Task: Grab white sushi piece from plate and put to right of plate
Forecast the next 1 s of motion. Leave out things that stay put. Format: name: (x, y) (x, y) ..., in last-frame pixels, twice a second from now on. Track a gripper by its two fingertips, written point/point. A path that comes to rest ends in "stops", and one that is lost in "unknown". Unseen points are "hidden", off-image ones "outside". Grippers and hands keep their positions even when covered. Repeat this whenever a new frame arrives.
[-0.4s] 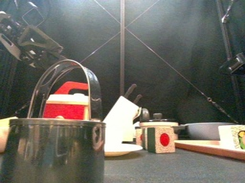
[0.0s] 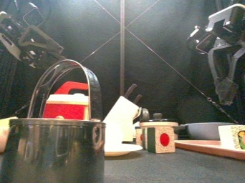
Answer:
white sushi piece with green and yellow filling: (237, 137) (237, 137) (238, 123)
right gripper: (227, 105)/(244, 102) (219, 137)/(244, 137) (223, 122)/(244, 123)

